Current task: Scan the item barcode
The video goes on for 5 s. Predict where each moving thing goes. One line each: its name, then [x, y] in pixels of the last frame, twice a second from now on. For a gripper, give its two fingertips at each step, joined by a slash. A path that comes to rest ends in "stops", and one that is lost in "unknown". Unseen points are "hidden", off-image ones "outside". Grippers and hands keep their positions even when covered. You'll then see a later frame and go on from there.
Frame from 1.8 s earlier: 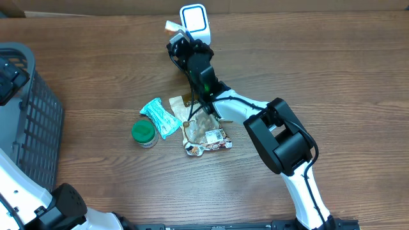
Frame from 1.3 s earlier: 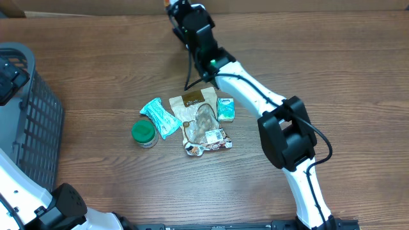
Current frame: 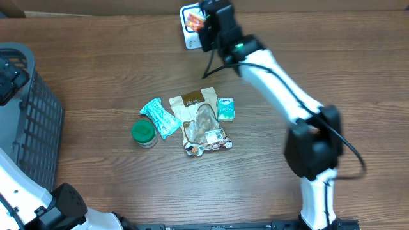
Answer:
orange tissue pack: [195, 22] [260, 53] [298, 92] [297, 102] [297, 102] [297, 102] [297, 102] hidden hidden hidden hidden
teal tissue pack: [226, 109] [226, 109] [226, 109] [226, 109] [226, 109] [225, 109] [225, 107] [226, 104] [227, 101] [228, 101] [230, 91]
robot's right gripper: [210, 27]/[210, 27] [281, 57]/[281, 57] [301, 98]/[307, 103] [289, 96]/[301, 104] [243, 105]/[254, 109] [231, 120]/[241, 123] [226, 115]/[233, 118] [234, 110]/[240, 113] [230, 100]/[240, 105] [231, 104]/[237, 107] [234, 107]/[234, 107]

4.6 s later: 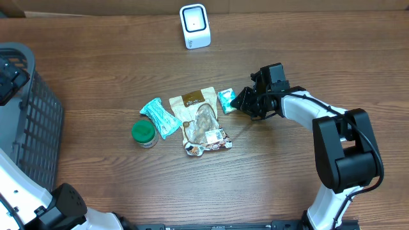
teal tissue pack: [228, 101] [230, 89] [233, 78] [234, 74] [227, 89] [223, 105] hidden hidden [187, 14] [188, 14] [190, 19]
robot's right gripper: [232, 105]/[236, 106] [234, 104]/[235, 104] [242, 83]/[243, 84] [242, 82]/[242, 82] [233, 92]/[234, 93] [234, 104]/[235, 104] [243, 33]/[244, 33] [222, 6]/[222, 6] [200, 23]/[201, 22] [199, 23]/[199, 23] [199, 27]/[200, 26]

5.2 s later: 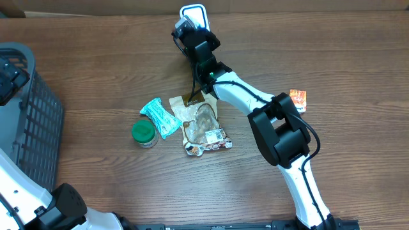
orange tissue pack: [297, 102] [297, 102] [297, 102] [297, 102] [297, 102] [297, 102] hidden hidden [306, 103] stops
teal tissue pack: [190, 23] [203, 42] [295, 88] [297, 104] [298, 105] [298, 105] [302, 105] [310, 107] stops
robot's right gripper: [200, 32]/[201, 31] [218, 55]/[219, 55] [298, 89]/[299, 89] [296, 103]/[309, 111] [291, 96]/[295, 98] [275, 100]/[275, 100] [291, 107]/[291, 107] [277, 109]/[280, 110] [226, 128]/[230, 128] [185, 131]/[190, 130] [170, 152]/[182, 148]

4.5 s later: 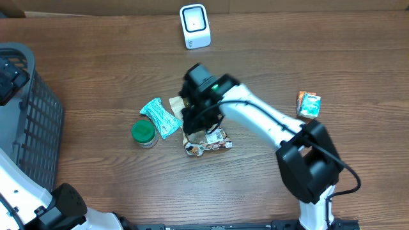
beige and brown snack pouch: [200, 121] [202, 119] [204, 116] [211, 110] [217, 105] [219, 102] [227, 109] [230, 111] [230, 111] [230, 111] [218, 112]
robot's right gripper: [185, 131]/[190, 130] [170, 152]/[182, 148] [199, 143]/[212, 140] [243, 115]/[255, 116] [237, 87]/[250, 89] [197, 80]/[211, 79] [185, 119]/[199, 116] [191, 129]/[206, 126] [250, 81]/[265, 85] [242, 101]/[254, 105] [220, 105]/[229, 107]

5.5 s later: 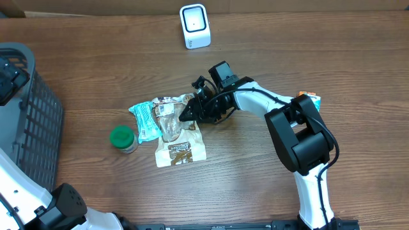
beige and brown snack pouch: [178, 130] [180, 129] [182, 128] [186, 122] [198, 128] [177, 145] [167, 150] [162, 151] [161, 148] [181, 137] [207, 109]
light blue wrapped packet: [146, 122] [137, 125] [129, 127] [123, 129] stops
jar with green lid: [123, 139] [115, 142] [108, 145] [103, 146] [103, 146] [103, 146] [103, 146] [103, 146] [98, 147] stops
robot's right gripper: [181, 119]/[191, 120] [169, 123]/[175, 123] [174, 127]/[174, 127] [193, 106]/[193, 106] [205, 115]/[205, 115] [187, 130]/[195, 128] [182, 137]/[187, 136] [170, 142]/[181, 141] [171, 138]/[171, 138] [193, 118]/[193, 118] [212, 98]/[212, 98]

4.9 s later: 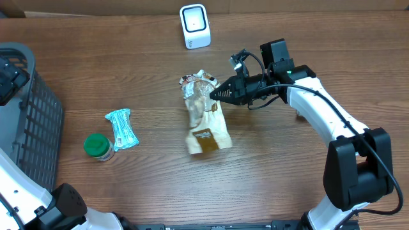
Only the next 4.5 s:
beige and brown snack pouch: [205, 112] [216, 96] [227, 80] [236, 65] [228, 71] [234, 89] [245, 110] [240, 120] stops
robot's right gripper: [212, 97]/[212, 97] [213, 93]/[213, 93] [236, 62]/[236, 62] [248, 47]/[248, 47] [237, 55]/[237, 55] [241, 84]/[241, 84] [250, 93]/[250, 93] [243, 105]/[258, 106] [246, 101]/[264, 103] [257, 115]/[274, 121]

